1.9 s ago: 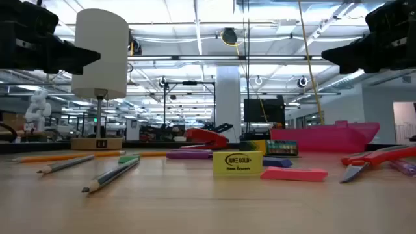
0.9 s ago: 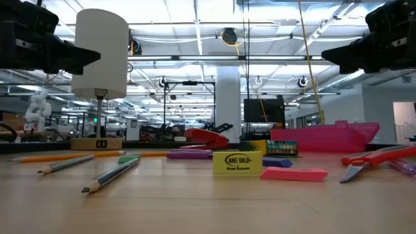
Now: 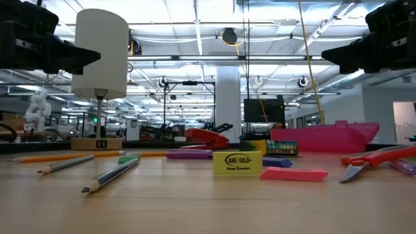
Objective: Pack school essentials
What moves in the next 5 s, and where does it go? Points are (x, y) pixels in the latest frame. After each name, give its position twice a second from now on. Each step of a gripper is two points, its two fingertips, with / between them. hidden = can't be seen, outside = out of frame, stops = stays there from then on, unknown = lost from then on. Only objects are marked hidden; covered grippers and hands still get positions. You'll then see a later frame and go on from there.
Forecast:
robot's left gripper: (99, 56)/(97, 56) (99, 56)/(97, 56) (99, 57)/(97, 56) (100, 57)/(98, 56) (100, 57)/(98, 56) (100, 57)/(99, 56) (100, 58)/(99, 57) (100, 53)/(99, 51) (99, 7)/(98, 5) (132, 14)/(131, 12) (160, 41)/(160, 40)
robot's right gripper: (324, 64)/(324, 64) (324, 64)/(324, 64) (324, 64)/(324, 64) (324, 64)/(324, 64) (325, 55)/(325, 55) (321, 13)/(321, 13) outside (304, 14)/(304, 14) (302, 24)/(302, 24) (315, 57)/(315, 57) (359, 96)/(349, 102)

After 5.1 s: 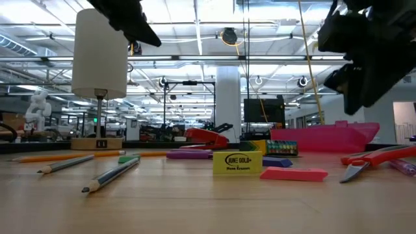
red-handled scissors: (381, 161) (381, 161) (369, 146) (358, 130) (321, 85) (295, 93) (311, 108) (327, 118) (326, 131) (325, 138) hidden
pink eraser: (294, 174) (294, 174) (283, 173) (273, 172) (266, 172) stops
translucent purple pen: (404, 167) (404, 167) (407, 165) (410, 163) stops
robot's left gripper: (161, 45)/(160, 44) (163, 45)/(163, 44) (164, 44)/(163, 43) (165, 43)/(165, 41) (166, 42)/(165, 41) (168, 40)/(167, 39) (168, 40)/(167, 39) (171, 35)/(171, 35) (171, 35)/(171, 35) (171, 36)/(171, 35) (169, 38)/(168, 37)
robot's right gripper: (364, 103)/(350, 111) (381, 136)/(358, 141) (389, 157)/(365, 158) (380, 157)/(369, 158) (345, 98)/(337, 102) (314, 100)/(315, 102) (328, 109)/(331, 110) (342, 112)/(345, 112) (340, 128)/(343, 128) (339, 131)/(344, 129) (326, 113)/(332, 113)

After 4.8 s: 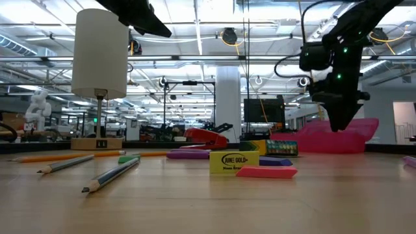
purple-handled scissors: (208, 155) (208, 155) (208, 155) (209, 155) (215, 154) (214, 154) (210, 154) (210, 154) (210, 154) (210, 154) (214, 132)
robot's left gripper: (171, 36)/(170, 35) (162, 58)/(161, 54) (179, 112)/(176, 112) (192, 148)/(187, 151) (187, 159)/(184, 161) (189, 129)/(188, 130) (177, 120)/(176, 122) (150, 94)/(149, 95) (142, 86)/(141, 87) (143, 85)/(143, 85) (145, 83)/(145, 83)
robot's right gripper: (335, 127)/(342, 125) (306, 88)/(309, 91) (297, 76)/(296, 79) (299, 78)/(298, 80) (296, 76)/(295, 78) (269, 79)/(270, 82) (233, 105)/(235, 110) (187, 129)/(190, 130) (181, 140)/(183, 137) (186, 153)/(188, 150) (188, 160)/(189, 159)

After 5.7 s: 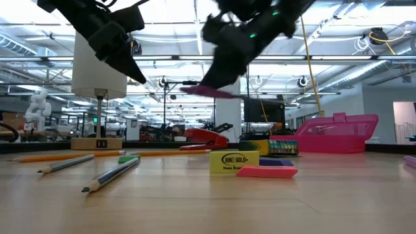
purple-handled scissors: (222, 94) (260, 47) (282, 30) (288, 24) (287, 23) (287, 23) (280, 29) (243, 51) (213, 76) (200, 85) (194, 86)
robot's left gripper: (146, 83)/(146, 83) (191, 67)/(193, 62) (257, 55)/(265, 46) (288, 60)/(301, 47) (299, 64)/(307, 55) (303, 52)/(306, 47) (296, 70)/(297, 68) (225, 93)/(225, 94) (181, 109)/(181, 110) (163, 116)/(161, 117) (157, 117)/(155, 116)
robot's right gripper: (204, 89)/(205, 91) (243, 24)/(241, 28) outside/(269, 0) outside outside outside outside (271, 29)/(266, 42) (251, 43)/(252, 48) (240, 60)/(237, 50) (230, 74)/(228, 65)

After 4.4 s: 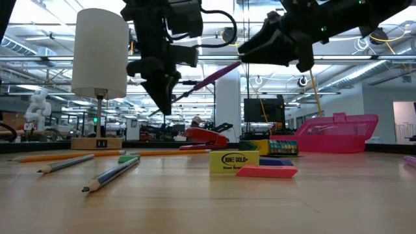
purple-handled scissors: (202, 84) (196, 86) (194, 86) (194, 89) (211, 103) (254, 92) (301, 90) (318, 109) (317, 118) (316, 124) (316, 131)
robot's left gripper: (167, 116)/(166, 116) (157, 117)/(155, 116) (155, 116)/(153, 116) (155, 116)/(153, 116) (162, 111)/(154, 113) (172, 81)/(169, 81) (183, 80)/(180, 78) (191, 73)/(189, 71) (194, 71)/(191, 69) stops
robot's right gripper: (244, 59)/(241, 51) (232, 73)/(229, 62) (230, 74)/(228, 68) (232, 80)/(231, 79) (245, 91)/(245, 90) (283, 71)/(283, 70) (325, 75)/(324, 74) (345, 94)/(344, 92) (336, 100)/(334, 98) (342, 111)/(334, 105) (348, 111)/(340, 101)

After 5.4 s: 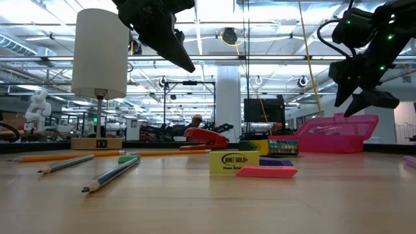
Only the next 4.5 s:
robot's left gripper: (193, 71)/(189, 67) (195, 70)/(190, 66) (197, 72)/(194, 68) (197, 68)/(193, 64) (202, 63)/(199, 59) (202, 63)/(199, 59) (202, 63)/(199, 59) (191, 72)/(189, 68) (169, 106)/(173, 107) (161, 128)/(168, 131)
robot's right gripper: (346, 112)/(338, 103) (322, 98)/(319, 90) (290, 101)/(290, 100) (319, 120)/(319, 120) (336, 132)/(336, 132) (341, 140)/(341, 140) (323, 124)/(323, 124) (290, 86)/(290, 86) (288, 78)/(288, 78) (290, 81)/(290, 81)

